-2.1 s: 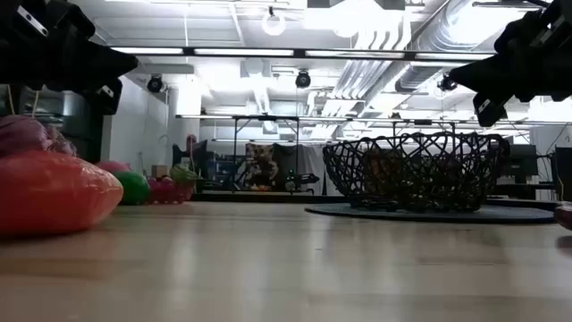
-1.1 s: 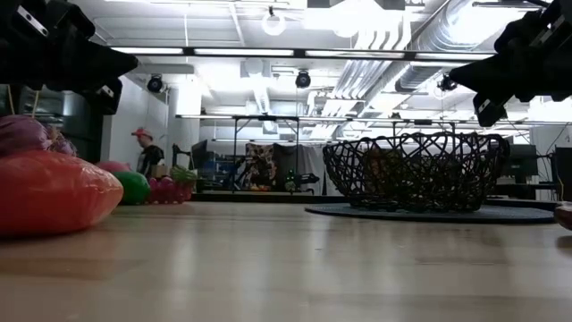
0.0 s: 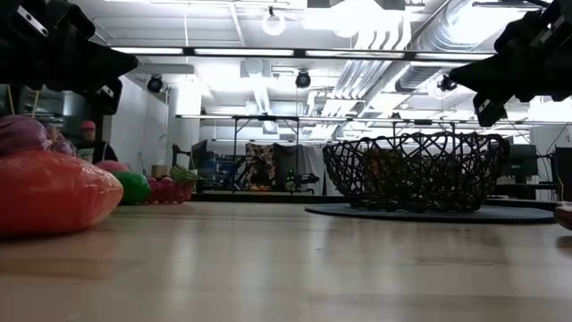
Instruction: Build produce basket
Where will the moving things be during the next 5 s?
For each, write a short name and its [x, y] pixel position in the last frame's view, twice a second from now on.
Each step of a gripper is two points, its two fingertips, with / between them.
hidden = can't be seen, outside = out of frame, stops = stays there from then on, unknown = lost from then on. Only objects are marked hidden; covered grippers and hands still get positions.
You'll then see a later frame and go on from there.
robot's left gripper: [136, 63]/[136, 63] [136, 64]/[136, 63] [136, 63]/[136, 63] [136, 63]/[136, 63] [136, 63]/[136, 63] [138, 40]/[138, 39] [147, 18]/[146, 16] [158, 69]/[165, 48] [121, 113]/[131, 111] [125, 158]/[122, 165] [126, 175]/[118, 183]

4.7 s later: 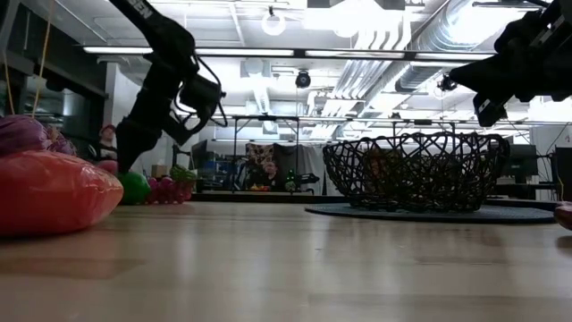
green round fruit: [128, 188] [128, 188] [130, 179] [133, 164] [190, 75] [239, 5] [257, 7] [286, 12] [318, 34] [361, 118] [357, 128]
robot's left gripper: [126, 165]/[120, 174] [124, 181]/[116, 189] [123, 182]/[116, 190] [134, 158]/[134, 161] [216, 58]/[225, 41] [241, 15]/outside [252, 19]/outside [255, 16]/outside [322, 45]/[334, 25] [353, 121]/[368, 120] [347, 129]/[364, 130]

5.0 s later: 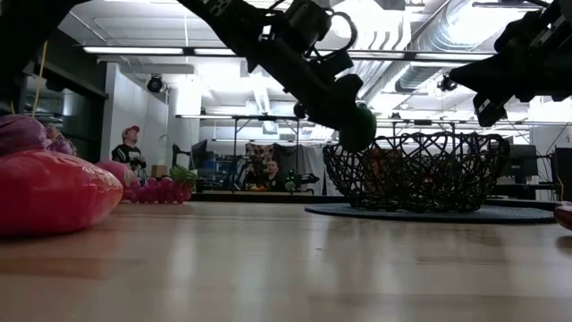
green round fruit: [357, 128] [411, 186] [414, 187] stops
robot's left gripper: [347, 129]/[364, 130] [340, 109]/[357, 108] [320, 54]/[333, 33] [253, 12]/outside outside outside outside outside outside stops
robot's right gripper: [450, 77]/[450, 77] [450, 77]/[450, 77] [450, 77]/[450, 77] [450, 77]/[450, 77] [450, 77]/[450, 77] [448, 33]/[448, 33] outside outside [533, 47]/[559, 76] outside outside

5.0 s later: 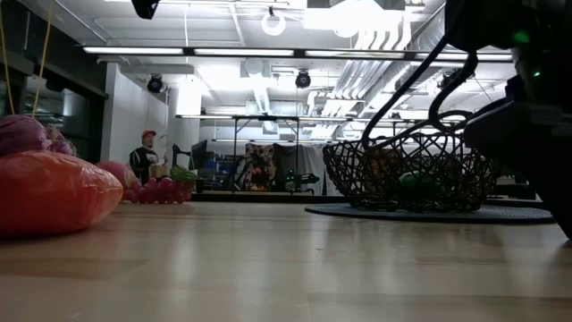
reddish-brown sweet potato: hidden [559, 209] [491, 164] [423, 118] [382, 129] [379, 171] [373, 189] stops
robot's right gripper: outside outside [392, 29]/[396, 43] [335, 20]/[337, 29] [366, 127]/[371, 129] [367, 165]/[375, 167] [367, 169]/[386, 172] [349, 74]/[364, 85] [327, 1]/[334, 19] [395, 6]/[395, 33] outside

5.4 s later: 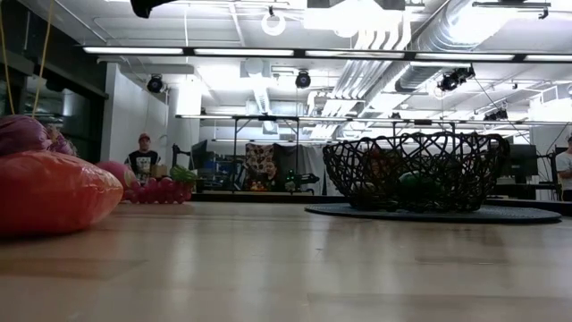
robot's right gripper: outside outside outside outside outside outside outside outside outside outside [327, 22]/[331, 31]

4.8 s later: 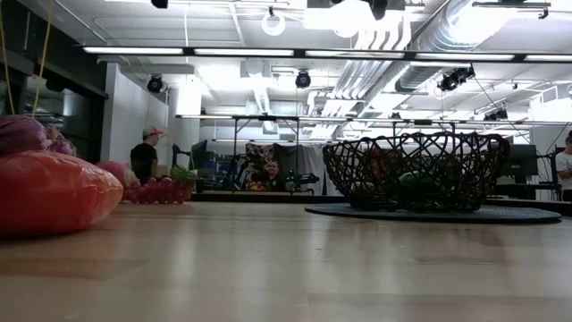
dark green cucumber: hidden [368, 107] [364, 133] [359, 159] [356, 180] stops
robot's right gripper: outside [359, 119]/[368, 123] [355, 167]/[366, 171] [347, 156]/[372, 165] [352, 53]/[366, 74] outside outside/[339, 0] outside outside outside outside

